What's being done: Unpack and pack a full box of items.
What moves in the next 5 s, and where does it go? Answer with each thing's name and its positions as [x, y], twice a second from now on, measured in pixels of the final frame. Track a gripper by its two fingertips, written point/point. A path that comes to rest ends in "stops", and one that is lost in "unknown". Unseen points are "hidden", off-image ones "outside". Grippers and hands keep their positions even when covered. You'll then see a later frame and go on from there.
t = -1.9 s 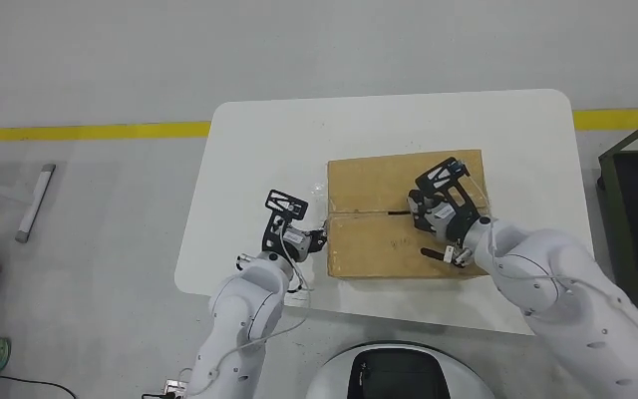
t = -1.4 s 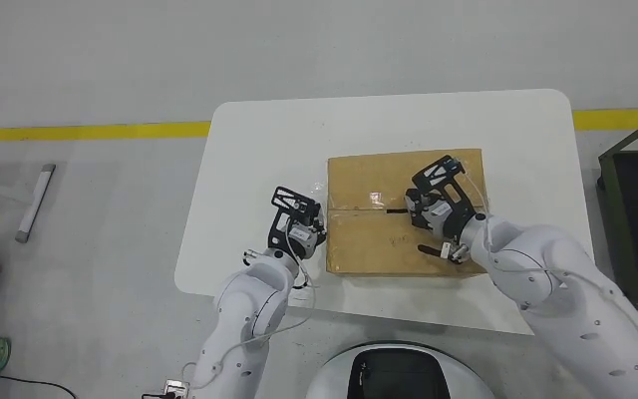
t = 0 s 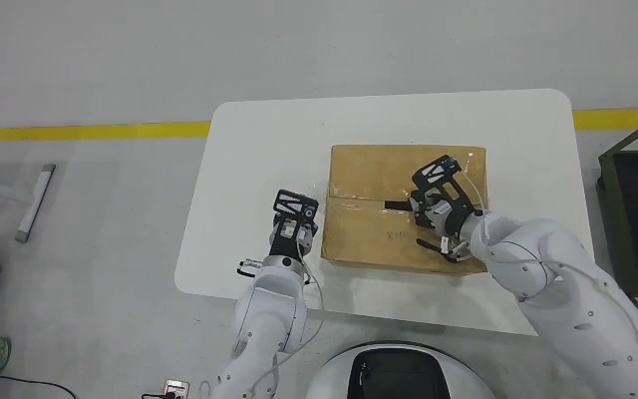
robot's left gripper: [301, 198]/[302, 198] [277, 200]/[331, 216] [275, 200]/[327, 212] [272, 201]/[321, 214] [258, 215]/[313, 225] [267, 229]/[296, 219] [275, 231]/[312, 215] [280, 232]/[310, 215] [288, 226]/[316, 210] [298, 218]/[319, 206] [305, 210]/[305, 210]

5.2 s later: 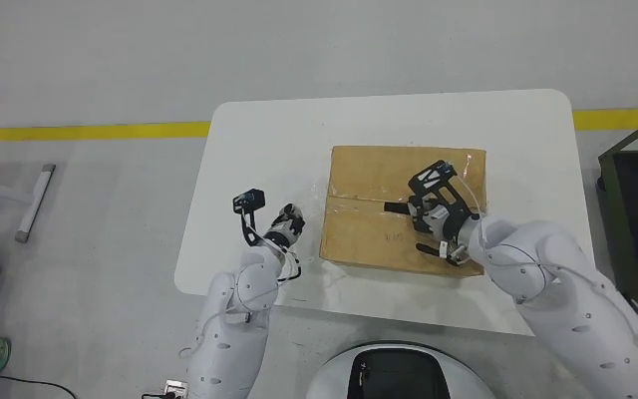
brown cardboard box: [405, 209] [406, 210] [405, 210] [405, 210] [405, 206] [412, 194] [422, 186] stops
clear tape strip: [365, 201] [360, 201] [356, 201] [353, 199] [343, 192] [325, 178] [318, 166] [320, 163] [326, 163] [332, 166] [334, 169]
robot's left gripper: [299, 209]/[299, 209] [282, 203]/[283, 203] [275, 195]/[275, 195] [269, 183]/[270, 183] [256, 173]/[257, 173] [240, 151]/[240, 151] [236, 143]/[236, 143] [237, 132]/[238, 132] [257, 126]/[258, 126] [269, 132]/[270, 132] [270, 138]/[271, 138]
robot's right gripper: [407, 207]/[407, 207] [408, 208]/[408, 208] [408, 209]/[408, 208] [408, 208]/[409, 208] [408, 206]/[409, 206] [397, 185]/[435, 169] [386, 185]/[436, 153] [400, 184]/[463, 135] [371, 216]/[423, 163] [342, 202]/[382, 160] [337, 187]/[363, 160]

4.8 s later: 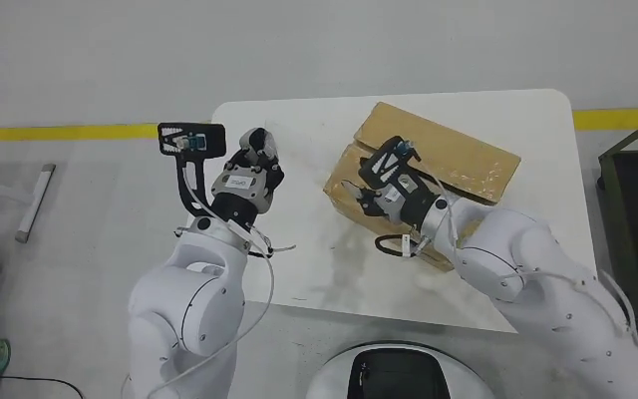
clear tape strip: [334, 168] [335, 171] [336, 172] [337, 170] [335, 168] [330, 166] [331, 166] [339, 165] [349, 177] [358, 192] [360, 199]
robot's left gripper: [270, 134]/[271, 134] [273, 142]/[274, 142] [272, 144]/[273, 144] [249, 146]/[290, 149] [209, 153]/[287, 158] [195, 154]/[274, 158] [177, 153]/[259, 153] [211, 157]/[260, 162] [257, 169]/[258, 170] [278, 201]/[279, 202] [291, 213]/[291, 213]
robot's right gripper: [339, 189]/[364, 163] [334, 194]/[377, 148] [343, 173]/[354, 161] [351, 180]/[352, 179] [363, 192]/[364, 192] [375, 193]/[375, 193] [388, 198]/[388, 198] [419, 187]/[420, 186] [421, 189]/[421, 189] [433, 228]/[434, 228] [434, 229]/[434, 228]

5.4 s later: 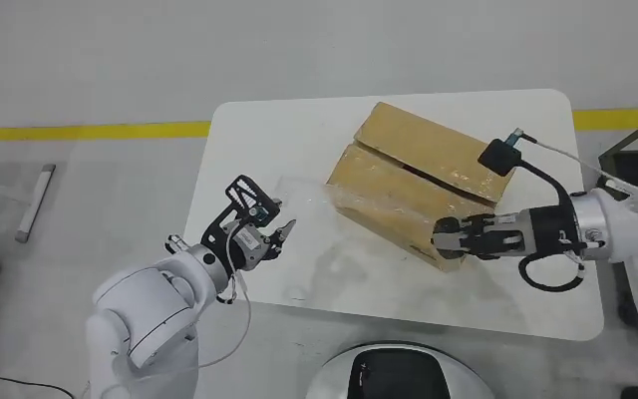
clear tape strip: [357, 201] [363, 225] [363, 234] [359, 242] [377, 209] [394, 178] [397, 176] [394, 182] [396, 175] [402, 172] [408, 172]
robot's left gripper: [277, 204]/[296, 224] [228, 181]/[287, 226] [214, 173]/[277, 213] [213, 159]/[282, 195] [214, 158]/[284, 188] [225, 156]/[297, 183] [234, 155]/[307, 183] [234, 152]/[307, 180] [240, 143]/[313, 167] [252, 135]/[319, 170] [263, 113]/[330, 148]
robot's right gripper: [430, 242]/[430, 242] [435, 251]/[435, 251] [446, 264]/[446, 264] [440, 282]/[440, 282] [458, 203]/[458, 204] [480, 195]/[480, 196] [462, 222]/[462, 223] [466, 211]/[466, 212] [470, 203]/[470, 203] [474, 212]/[474, 213] [472, 214]/[472, 215]

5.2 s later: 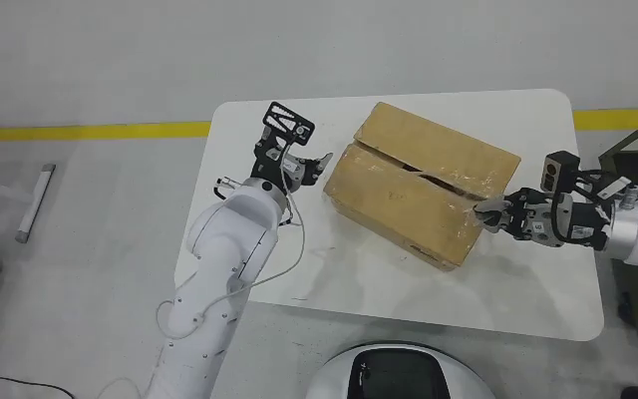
clear tape strip: [411, 172] [409, 176] [413, 181] [406, 186] [406, 186] [424, 177] [453, 138] [452, 174] [500, 128] [510, 128] [583, 120]
robot's left gripper: [268, 122]/[333, 159] [304, 170]/[367, 212] [298, 168]/[358, 202] [273, 146]/[336, 176] [268, 132]/[334, 163] [256, 137]/[324, 162] [243, 154]/[312, 174] [234, 164]/[303, 181] stops
robot's right gripper: [472, 207]/[472, 207] [456, 212]/[456, 213] [465, 220]/[465, 220] [467, 230]/[467, 231] [465, 245]/[465, 246] [489, 198]/[489, 199] [485, 161]/[484, 161] [469, 187]/[469, 188] [532, 77]/[531, 78] [540, 80]/[540, 81] outside

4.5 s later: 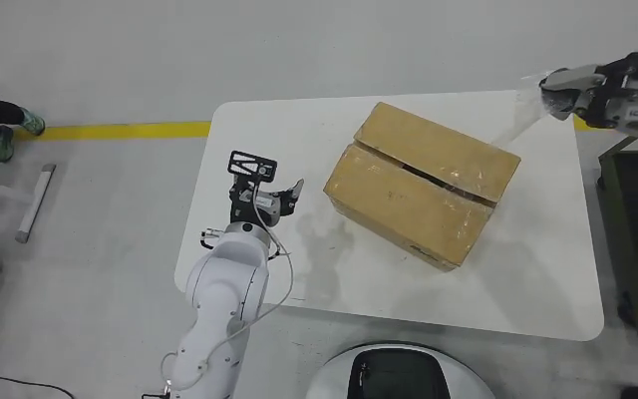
clear tape strip: [510, 128] [583, 120] [552, 125] [502, 145] [461, 162] [452, 166] [437, 173] [425, 176] stops
robot's right gripper: [540, 80]/[540, 81] outside [606, 45]/[604, 47] [461, 126]/[461, 127] [417, 111]/[416, 112] [395, 104]/[395, 105] [360, 135]/[360, 135] [347, 128]/[347, 129] [337, 139]/[337, 139] [328, 134]/[339, 150] [324, 105]/[353, 153]

